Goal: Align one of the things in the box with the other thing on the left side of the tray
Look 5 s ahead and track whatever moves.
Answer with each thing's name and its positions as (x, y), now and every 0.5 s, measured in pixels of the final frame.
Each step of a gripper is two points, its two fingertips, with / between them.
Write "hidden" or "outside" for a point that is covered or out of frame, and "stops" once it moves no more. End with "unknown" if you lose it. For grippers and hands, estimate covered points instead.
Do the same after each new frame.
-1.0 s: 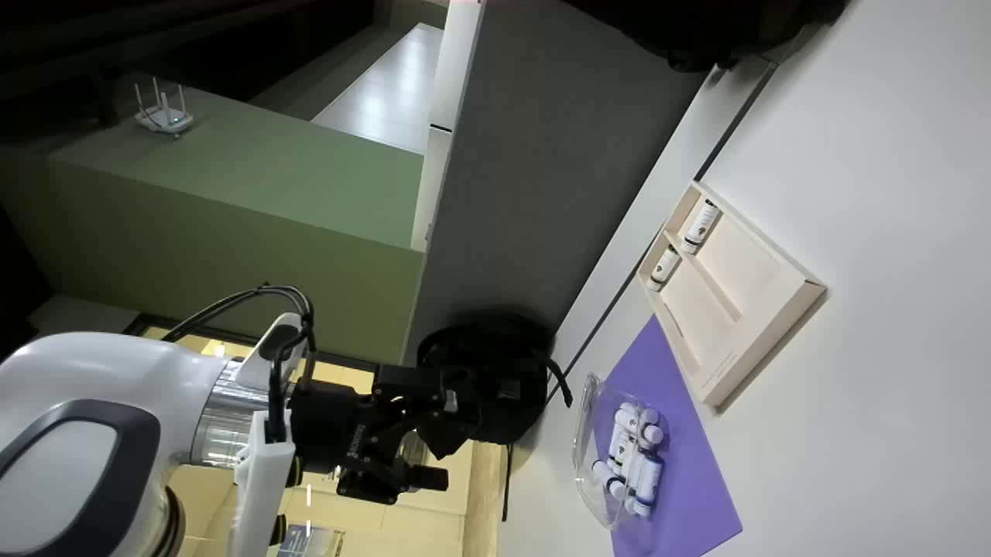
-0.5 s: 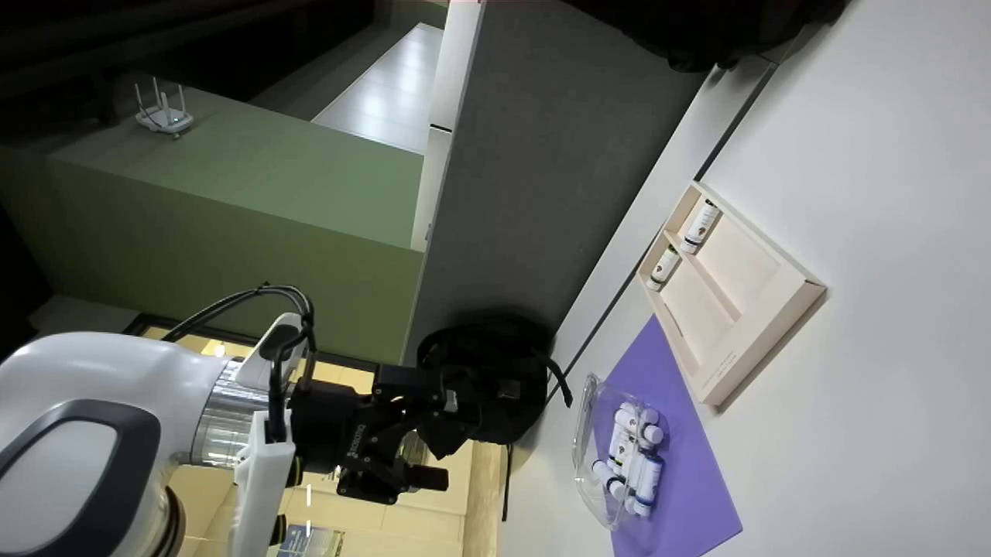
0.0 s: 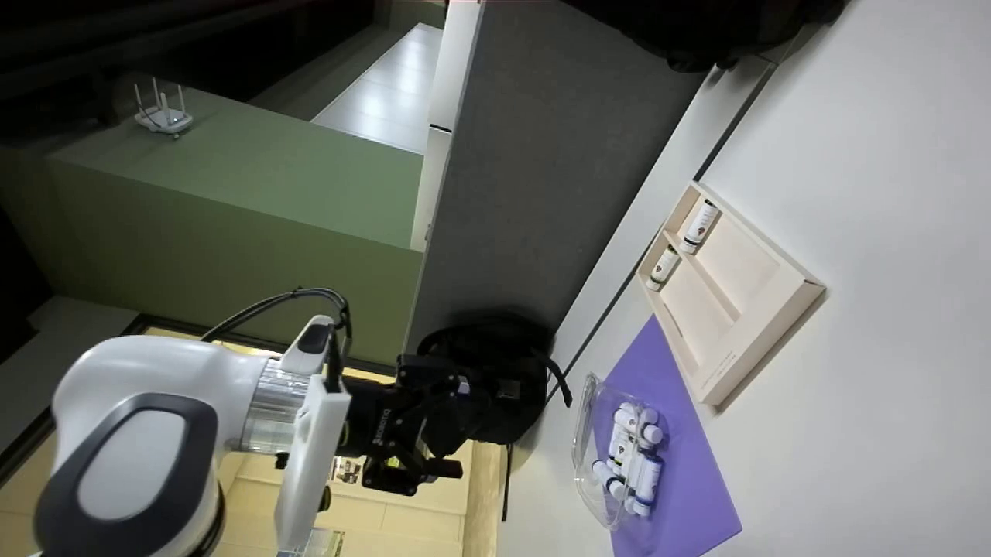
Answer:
small white bottle: (639, 425) (639, 425) (639, 425) (639, 425) (640, 426) (641, 430) (624, 421) (595, 389) (599, 376) (608, 365) (616, 361)
gripper: (486, 398)/(461, 465) (528, 413)/(511, 475) (540, 409)/(522, 470) (603, 405)/(588, 466) (638, 413)/(624, 468) (631, 412)/(623, 440) (628, 415)/(618, 436) (586, 354)/(575, 374) (602, 341)/(588, 361) (611, 336)/(592, 351) (624, 336)/(602, 348)

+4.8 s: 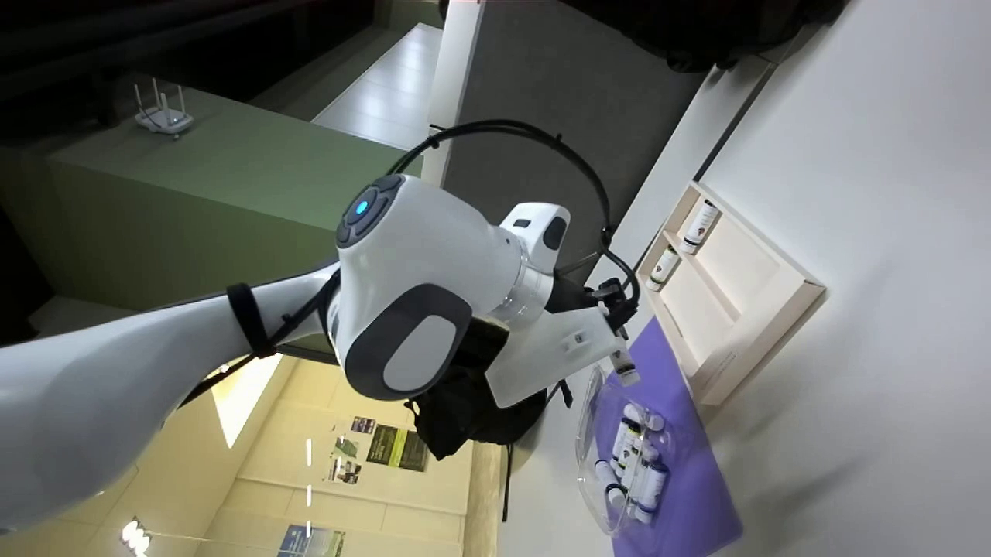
small white bottle: (619, 359) (612, 365) (629, 352) (648, 338) (663, 326) (658, 319) (651, 312) (642, 303) (627, 288) (623, 276) (635, 280)
gripper: (626, 332)/(604, 344) (621, 339)/(599, 349) (623, 317)/(596, 319) (632, 312)/(604, 312) (652, 297)/(624, 294) (681, 300)/(652, 295) (670, 288)/(643, 283) (670, 288)/(642, 283) (652, 270)/(627, 266) (648, 265)/(627, 259) (661, 274)/(644, 264)

